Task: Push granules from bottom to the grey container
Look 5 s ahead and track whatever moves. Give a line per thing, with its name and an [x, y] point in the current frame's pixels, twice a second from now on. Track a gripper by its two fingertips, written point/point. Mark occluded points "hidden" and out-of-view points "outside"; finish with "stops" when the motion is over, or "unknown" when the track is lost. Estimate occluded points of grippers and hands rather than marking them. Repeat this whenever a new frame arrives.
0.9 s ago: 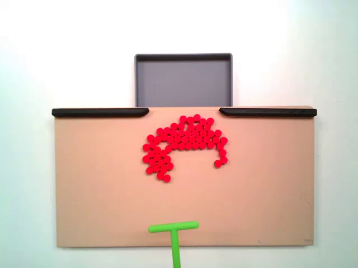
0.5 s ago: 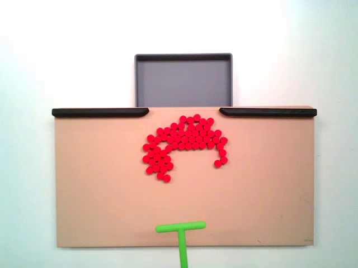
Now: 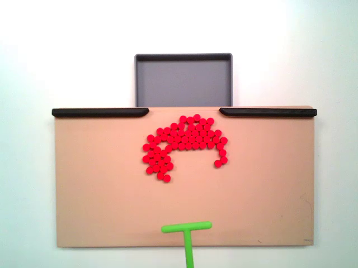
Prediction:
green T-shaped pusher with brown handle: [190, 262] [190, 262] [191, 262] [192, 262] [187, 262] [176, 251] [164, 239] [165, 222] [166, 224] [166, 218] [163, 205]
black robot gripper: outside outside outside outside outside outside [154, 257]/[176, 257] [154, 240]/[177, 240] [154, 241]/[177, 241] [154, 235]/[177, 236] [153, 222]/[174, 222]

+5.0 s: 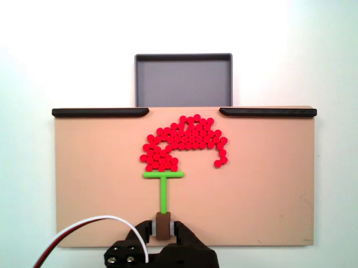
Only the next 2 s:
green T-shaped pusher with brown handle: [163, 205] [162, 189] [163, 189] [169, 221] [180, 259]
pile of red granules: [183, 143] [182, 138] stops
black robot gripper: [153, 222]/[174, 222] [151, 205]/[172, 206] [151, 206]/[173, 207] [155, 231]/[179, 231] outside

